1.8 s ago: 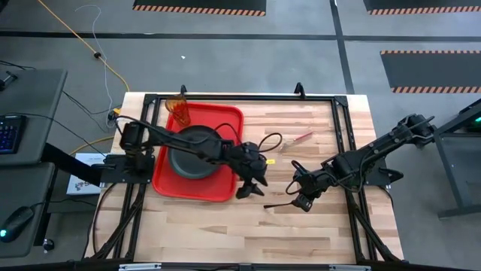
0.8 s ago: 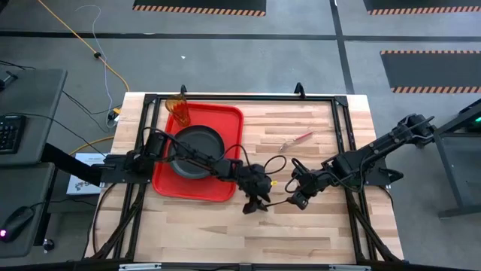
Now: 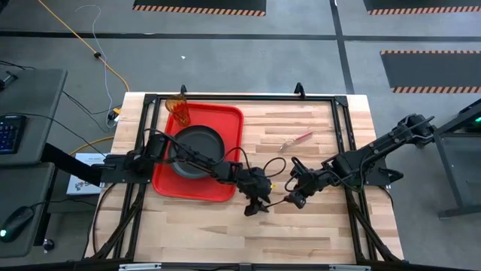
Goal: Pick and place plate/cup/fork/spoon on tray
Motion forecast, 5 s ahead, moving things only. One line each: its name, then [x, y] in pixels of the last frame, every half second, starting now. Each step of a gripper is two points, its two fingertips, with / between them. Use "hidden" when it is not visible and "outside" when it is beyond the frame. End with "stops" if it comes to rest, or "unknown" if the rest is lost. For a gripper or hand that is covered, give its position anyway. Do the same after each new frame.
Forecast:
dark metal spoon: [277, 202] [270, 192] [263, 181] [256, 166] [250, 149] [246, 139] [248, 139] [253, 134] [234, 133] [227, 127] [241, 118]
robot's left gripper: [268, 204]/[267, 212] [267, 207]/[267, 210] [253, 190]/[253, 190] [245, 161]/[245, 161] [245, 155]/[245, 155] [245, 154]/[245, 154] [245, 155]/[245, 156] [226, 130]/[227, 134] [170, 102]/[164, 109] [167, 102]/[161, 110] [190, 102]/[188, 108]
robot's right gripper: [290, 195]/[290, 195] [289, 195]/[289, 195] [290, 192]/[290, 191] [270, 168]/[276, 164] [249, 128]/[253, 124] [247, 123]/[250, 120] [246, 125]/[246, 125] [258, 118]/[258, 118] [222, 123]/[222, 123] [218, 118]/[218, 118] [230, 111]/[230, 111]

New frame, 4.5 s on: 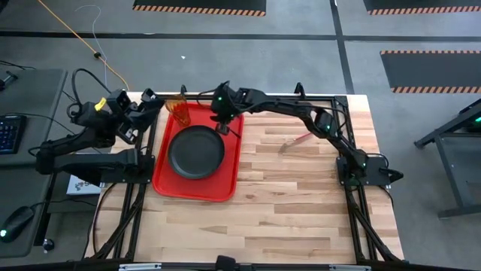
dark metal spoon: [226, 127] [240, 119] [244, 125] [246, 129] [245, 126] [225, 123] [204, 139] [198, 172] [198, 179] [201, 171] [194, 160]
robot's left gripper: [166, 102]/[160, 110] [187, 101]/[185, 107] [228, 126]/[230, 132] [248, 142]/[249, 147] [248, 142]/[248, 143] [230, 133]/[230, 133] [198, 156]/[198, 156] [213, 189]/[213, 189] [211, 196]/[211, 196] [218, 181]/[218, 181] [208, 171]/[208, 171]
robot's right gripper: [217, 118]/[217, 118] [228, 111]/[228, 111] [248, 117]/[248, 117] [245, 111]/[245, 111] [244, 112]/[244, 112] [246, 111]/[247, 109] [248, 110]/[249, 105] [246, 126]/[247, 122] [228, 173]/[228, 170] [218, 175]/[218, 173] [223, 177]/[221, 175]

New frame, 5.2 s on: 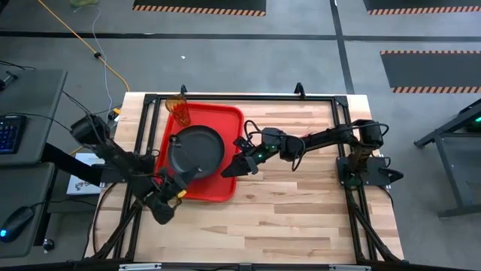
dark metal spoon: [186, 154] [191, 161] [204, 165] [216, 169] [216, 170] [226, 163] [237, 154] [230, 162] [217, 175] [205, 187] [203, 187]
robot's left gripper: [199, 168]/[199, 168] [201, 178]/[201, 178] [216, 185]/[216, 185] [228, 185]/[228, 185] [228, 186]/[228, 186] [226, 187]/[227, 187] [218, 143]/[218, 147] [200, 93]/[203, 99] [181, 88]/[183, 95] [178, 88]/[180, 95] [183, 90]/[185, 96]
robot's right gripper: [223, 176]/[221, 175] [218, 172]/[217, 170] [216, 175]/[217, 173] [218, 178]/[219, 176] [218, 177]/[219, 176] [222, 159]/[222, 159] [240, 150]/[240, 150] [228, 181]/[228, 181] [203, 185]/[203, 185] [209, 191]/[209, 191] [207, 188]/[207, 187]

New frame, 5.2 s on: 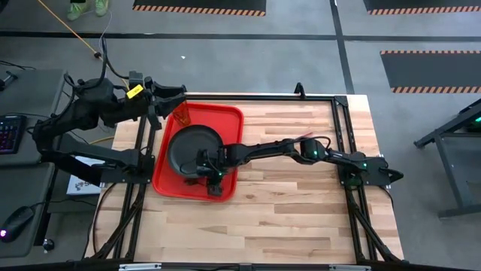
dark grey plate: [195, 151] [195, 151] [195, 151] [196, 151] [196, 151] [196, 151] [206, 147] stops
robot's right gripper: [207, 187]/[207, 184] [211, 184]/[211, 179] [245, 175]/[246, 170] [224, 152]/[227, 148] [213, 148]/[213, 147] [220, 140]/[220, 140] [232, 139]/[232, 139] [235, 127]/[235, 127] [273, 133]/[273, 133] [298, 142]/[302, 136] [301, 144]/[300, 135]

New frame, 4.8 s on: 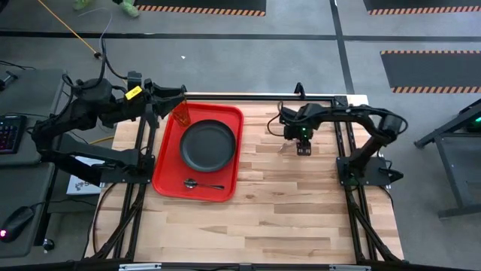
pink-handled fork: [295, 142] [295, 142] [295, 141] [295, 140] [286, 131] [249, 126] [226, 140] [223, 146] [213, 154] [206, 164] [207, 170]
robot's left gripper: [182, 91]/[184, 96] [194, 95]/[197, 100] [197, 96]/[199, 101] [197, 96]/[199, 101] [196, 96]/[199, 102] [215, 111]/[216, 121] [226, 122]/[226, 130] [220, 126]/[219, 126] [203, 119]/[203, 119] [198, 151]/[198, 151] [197, 166]/[197, 166]
robot's right gripper: [302, 147]/[302, 138] [300, 142]/[298, 133] [299, 140]/[298, 131] [296, 142]/[294, 134] [291, 142]/[291, 141] [243, 126]/[243, 126] [221, 146]/[221, 146] [220, 146]/[220, 146] [228, 141]/[231, 134] [241, 133]/[247, 124] [243, 128]/[249, 119]

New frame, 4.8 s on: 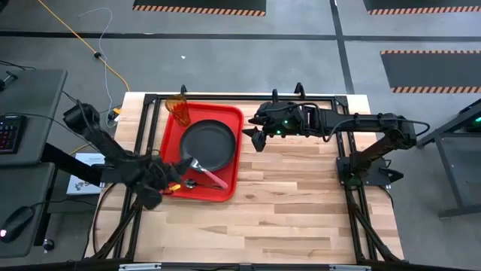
pink-handled fork: [207, 172] [206, 166] [204, 157] [200, 147] [200, 146] [200, 146] [212, 149] [205, 169] [194, 179] [196, 175] [198, 173]
robot's left gripper: [192, 159]/[192, 159] [195, 164]/[195, 164] [185, 142]/[185, 142] [183, 136]/[183, 136] [184, 135]/[184, 135] [184, 135]/[184, 135] [181, 134]/[183, 134] [164, 113]/[163, 116] stops
robot's right gripper: [242, 130]/[248, 122] [240, 141]/[244, 133] [224, 166]/[229, 162] [217, 154]/[222, 156] [215, 153]/[219, 155] [217, 154]/[217, 154] [228, 150]/[228, 150] [232, 186]/[232, 186] [207, 185]/[207, 185] [210, 180]/[210, 180] [213, 179]/[214, 179]

